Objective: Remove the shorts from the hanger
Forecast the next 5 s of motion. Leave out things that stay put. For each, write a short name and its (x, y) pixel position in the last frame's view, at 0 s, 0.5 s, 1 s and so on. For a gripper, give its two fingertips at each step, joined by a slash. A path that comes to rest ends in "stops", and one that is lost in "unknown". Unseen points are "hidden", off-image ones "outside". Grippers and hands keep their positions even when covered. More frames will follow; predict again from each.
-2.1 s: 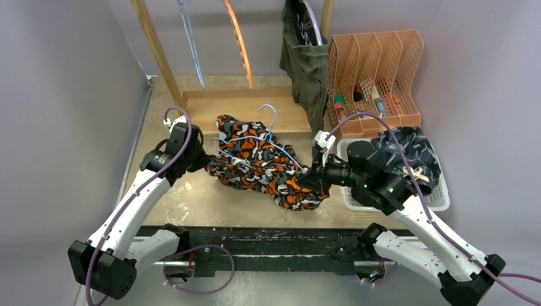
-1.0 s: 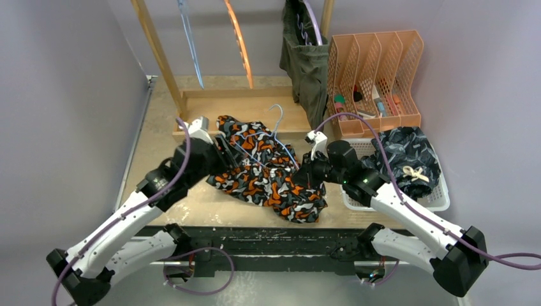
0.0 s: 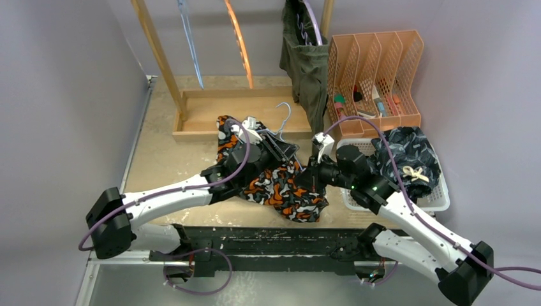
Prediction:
orange camouflage shorts: (270, 172) (270, 172) (270, 172) (270, 172) (270, 173) (270, 173) (272, 167) (282, 162) (304, 177) (300, 198) (286, 160)
light blue wire hanger: (268, 145) (266, 145) (258, 148) (250, 150) (242, 151) (227, 155) (192, 156) (161, 157) (159, 159) (163, 159) (173, 157)
robot's left gripper: (292, 149)/(297, 146) (298, 152)/(298, 152) (284, 151)/(285, 151) (278, 153)/(279, 153) (271, 153)/(271, 153) (257, 154)/(258, 154) (230, 153)/(231, 152) (190, 147)/(190, 146) (190, 149)/(191, 149) (192, 150)/(193, 149) (201, 149)/(202, 149)
robot's right gripper: (294, 180)/(294, 180) (294, 179)/(294, 179) (287, 184)/(292, 179) (294, 187)/(294, 186) (293, 185)/(293, 185) (289, 184)/(289, 184) (300, 180)/(300, 180) (308, 142)/(308, 142) (313, 121)/(313, 121) (294, 145)/(294, 145) (297, 129)/(297, 129)

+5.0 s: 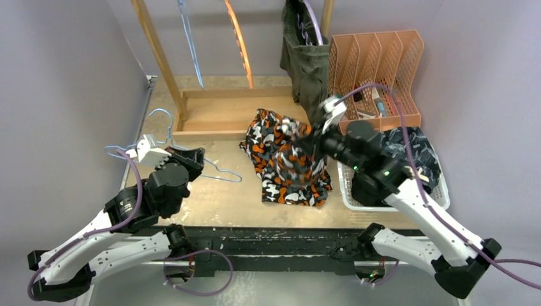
light blue wire hanger: (172, 157) (197, 156) (216, 156) (218, 156) (219, 158) (220, 158) (228, 159) (246, 158) (266, 139) (277, 109) (282, 80)
robot's left gripper: (202, 149)/(202, 148) (225, 153)/(225, 153) (246, 152)/(247, 152) (244, 151)/(244, 151) (246, 153)/(247, 153) (248, 154)/(248, 153) (246, 157)/(252, 151) (249, 159)/(263, 149) (254, 154)/(271, 146) (230, 154)/(252, 146) (187, 151)/(212, 140)
robot's right gripper: (296, 139)/(296, 139) (299, 173)/(306, 171) (301, 161)/(311, 154) (283, 175)/(293, 162) (273, 192)/(280, 177) (265, 193)/(267, 188) (272, 192)/(272, 192) (283, 198)/(283, 198) (288, 178)/(288, 178) (298, 158)/(298, 158) (300, 136)/(300, 136)

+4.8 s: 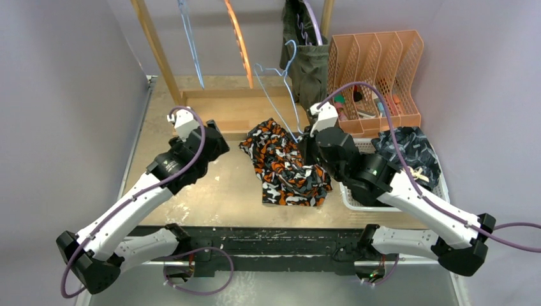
orange camouflage shorts: (286, 165) (286, 165) (286, 165) (286, 165) (286, 165) (286, 165) (286, 165) (286, 165) (286, 165) (282, 170) (276, 177)
light blue wire hanger: (282, 91) (280, 58) (271, 24) (266, 13) (259, 19) (253, 26) (254, 30) (257, 33) (260, 36) (259, 36) (256, 36)
robot's left gripper: (197, 151)/(221, 140) (173, 150)/(198, 139) (166, 162)/(192, 152) (165, 159)/(191, 148) (163, 159)/(189, 147) (166, 159)/(192, 148) (167, 159)/(193, 148) (163, 160)/(189, 149) (159, 161)/(185, 148) stops
robot's right gripper: (298, 143)/(298, 143) (297, 115)/(297, 115) (288, 84)/(288, 84) (283, 69)/(283, 69) (276, 75)/(276, 75) (270, 80)/(270, 80) (267, 84)/(270, 82) (271, 95)/(286, 89) (279, 137)/(296, 131) (278, 176)/(303, 175) (286, 188)/(293, 187)

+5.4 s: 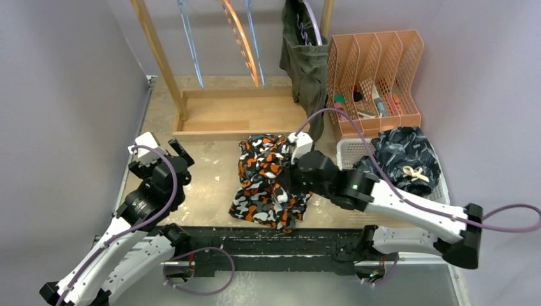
orange camouflage shorts: (271, 183) (274, 187) (275, 190) (269, 195) (286, 182) (319, 176) (353, 164) (373, 161) (384, 168) (386, 168) (379, 160)
robot's right gripper: (276, 178)/(277, 177) (278, 165)/(295, 163) (264, 178)/(286, 173) (271, 184)/(273, 183) (282, 169)/(282, 169) (334, 166)/(334, 166) (362, 149)/(362, 149) (400, 141)/(400, 141) (406, 154)/(406, 154) (390, 154)/(390, 154) (391, 147)/(391, 147)

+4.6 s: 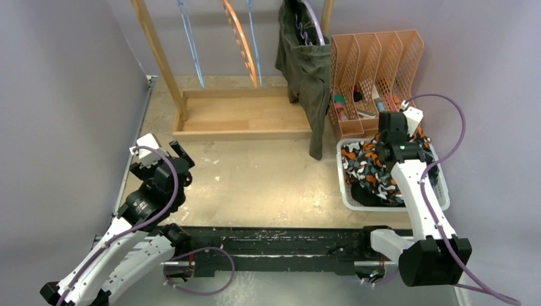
orange camouflage shorts: (385, 167) (380, 161) (386, 167) (386, 167) (379, 167) (378, 169) (378, 173) (387, 176) (387, 176) (387, 172) (370, 171)
white plastic basket: (393, 175) (393, 175) (393, 175) (393, 175) (393, 175) (393, 175) (393, 175) (405, 182) (405, 182) (399, 181) (384, 177)
robot's right gripper: (391, 149)/(391, 149) (389, 157)/(389, 158) (390, 174)/(390, 175) (387, 173)/(390, 182) (399, 143)/(411, 164) (375, 132)/(388, 145) (360, 159)/(372, 171) (390, 136)/(407, 154) (359, 136)/(376, 146) (323, 159)/(340, 164) (340, 122)/(359, 127)

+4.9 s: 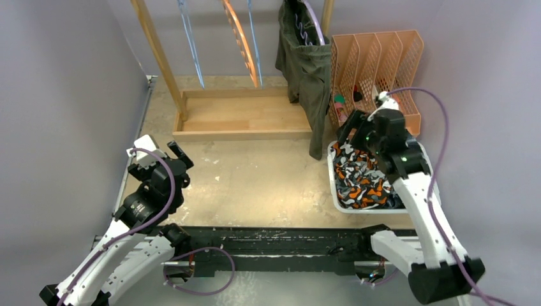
olive green shorts: (305, 68) (305, 68) (305, 68) (303, 68) (301, 70) (300, 76) (298, 83) (298, 130) (297, 154) (294, 156) (290, 156)
lilac plastic hanger: (313, 17) (313, 17) (313, 17) (310, 16) (308, 19) (308, 26) (308, 33) (303, 98) (297, 138) (289, 148) (282, 153)
robot's left gripper: (154, 164)/(179, 150) (154, 164)/(180, 150) (154, 164)/(180, 150) (155, 164)/(181, 150) (155, 164)/(181, 150) (155, 164)/(181, 150) (155, 164)/(181, 150) (156, 164)/(182, 150) (167, 165)/(191, 152) (213, 159)/(235, 149) (243, 153)/(258, 146)
robot's right gripper: (337, 131)/(356, 137) (338, 66)/(359, 67) (318, 36)/(339, 35) (299, 48)/(308, 46) (306, 45)/(309, 45) (312, 38)/(314, 38) (308, 64)/(311, 64) (306, 130)/(309, 130) (303, 170)/(304, 170) (297, 179)/(298, 178) (294, 186)/(295, 185)

